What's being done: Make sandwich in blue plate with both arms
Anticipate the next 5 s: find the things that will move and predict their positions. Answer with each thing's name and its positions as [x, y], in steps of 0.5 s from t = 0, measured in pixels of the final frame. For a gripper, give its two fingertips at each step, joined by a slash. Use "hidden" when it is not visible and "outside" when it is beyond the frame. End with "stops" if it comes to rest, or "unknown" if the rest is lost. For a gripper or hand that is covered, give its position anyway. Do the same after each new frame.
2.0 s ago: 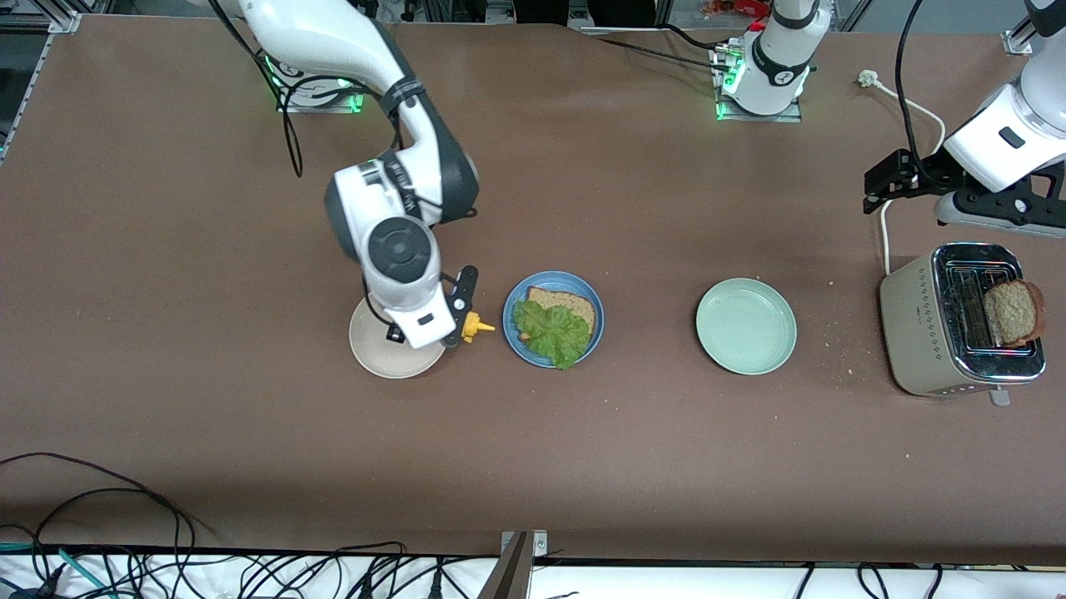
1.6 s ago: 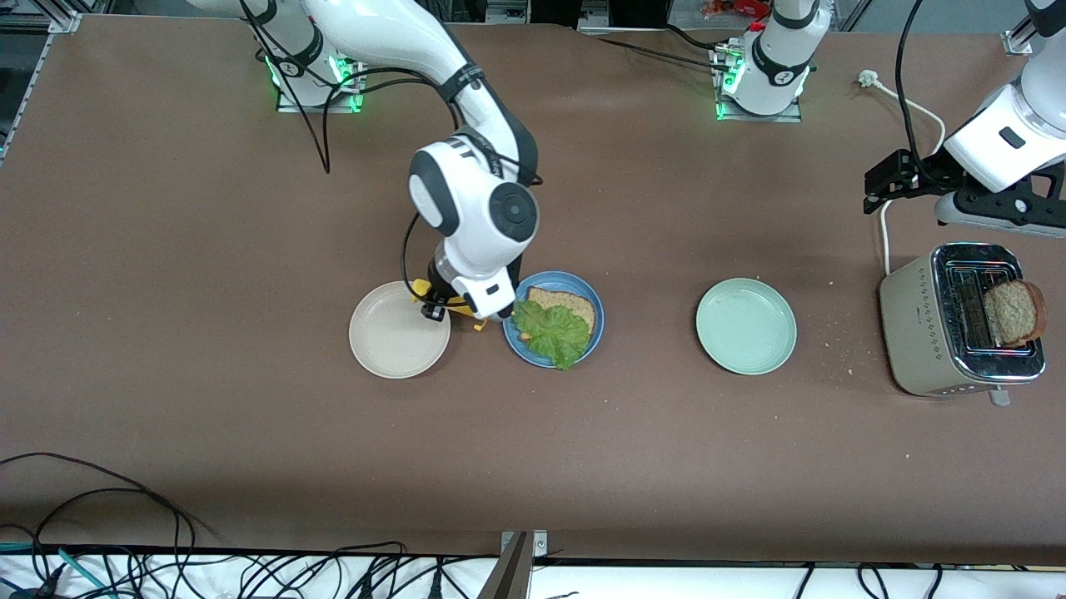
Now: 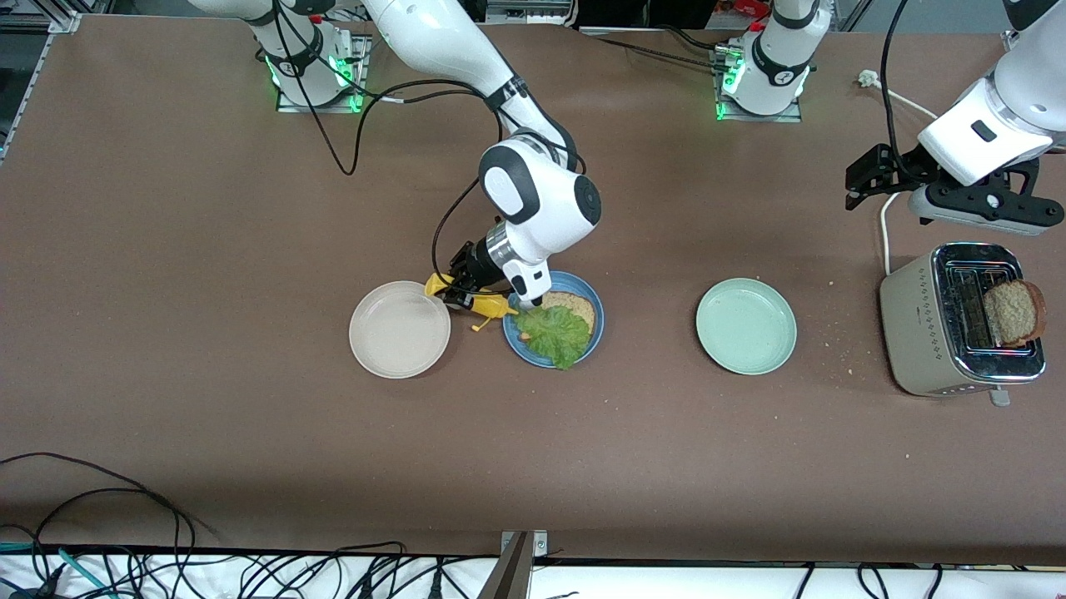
yellow mustard bottle: [468, 298] [467, 298] [458, 307] [425, 331] [326, 339] [294, 335] [297, 330] [309, 333] [313, 334] [308, 341] [306, 343]
robot's left gripper: [851, 203]/[919, 217] [851, 203]/[919, 217] [851, 203]/[919, 217] [852, 203]/[920, 217] [850, 203]/[918, 217] [847, 204]/[917, 218] [880, 227]/[949, 235] [964, 284]/[1027, 286] [1005, 321]/[1064, 329] [1021, 312]/[1052, 316] [1027, 313]/[1033, 314]
robot's right gripper: [436, 298]/[437, 291] [436, 298]/[437, 291] [422, 306]/[424, 299] [382, 324]/[385, 315] [313, 343]/[313, 334] [296, 343]/[295, 335] [312, 337]/[310, 330] [328, 339]/[326, 332] [333, 340]/[332, 333] [321, 364]/[317, 336] [306, 375]/[303, 331]

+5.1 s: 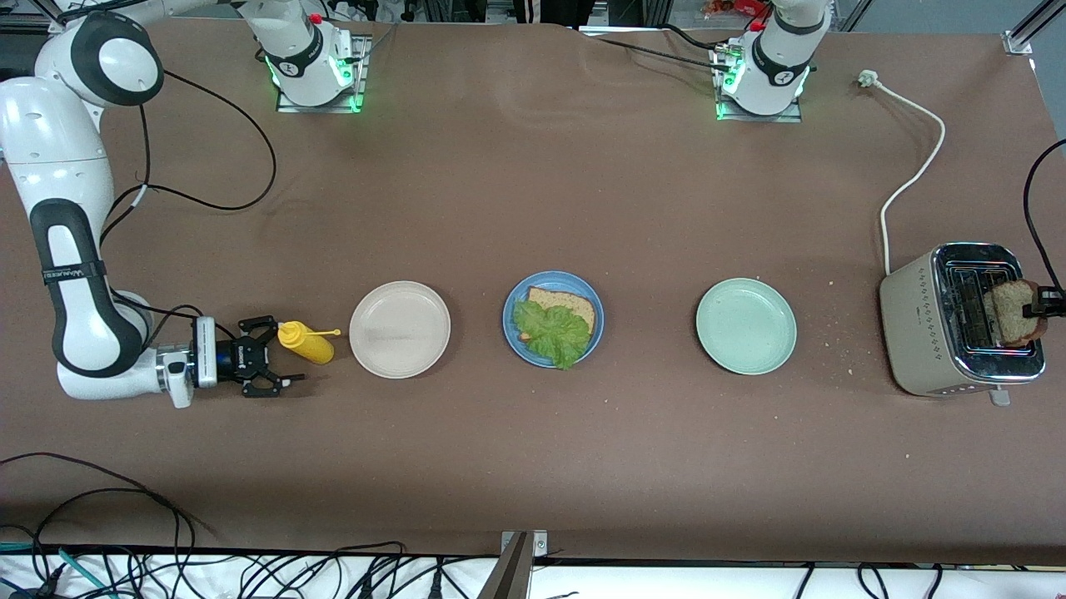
toasted bread slice: [1014, 311] [1024, 299] [907, 298] [771, 296] [600, 305] [555, 318] stops
robot's left gripper: [1028, 312]/[1035, 313] outside [997, 298]/[1002, 300] [784, 287]/[787, 290] [616, 306]/[618, 308] [574, 321]/[576, 322] [573, 317]/[586, 329] [596, 313]/[620, 339] [631, 319]/[667, 346] [696, 257]/[753, 280] [809, 191]/[875, 204]
robot's right gripper: [303, 373]/[299, 330] [277, 369]/[271, 326] [218, 378]/[214, 332] [184, 366]/[187, 313] [143, 336]/[169, 285] [124, 286]/[174, 248] [116, 241]/[179, 223] [105, 226]/[170, 213] [107, 217]/[172, 207] [96, 213]/[161, 209] [69, 210]/[139, 209]

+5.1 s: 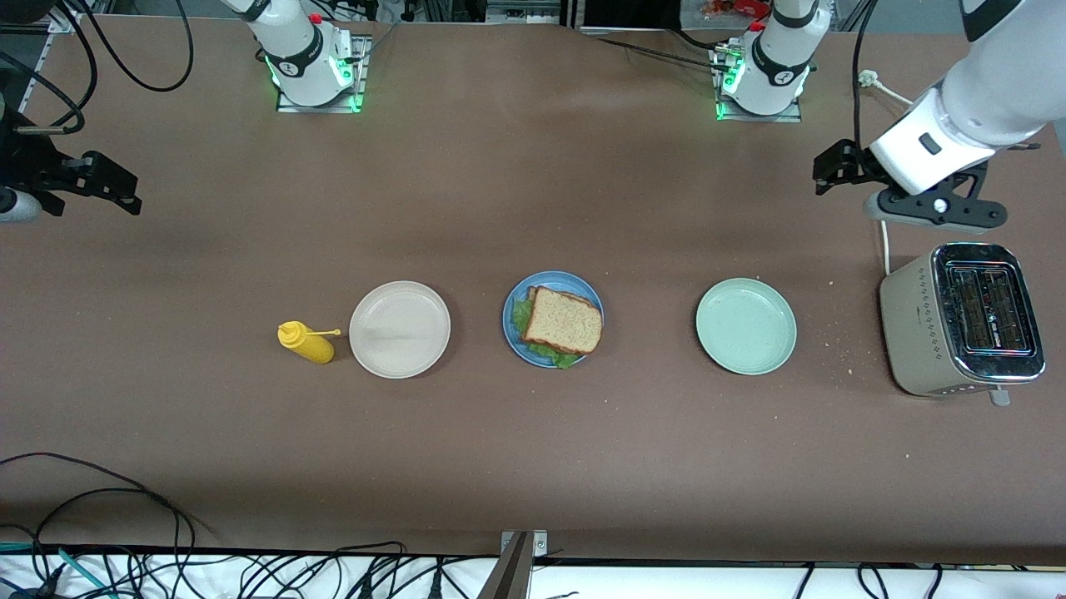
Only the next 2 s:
robot's left gripper: [819, 188]/[885, 199] [857, 194]/[923, 202] stops

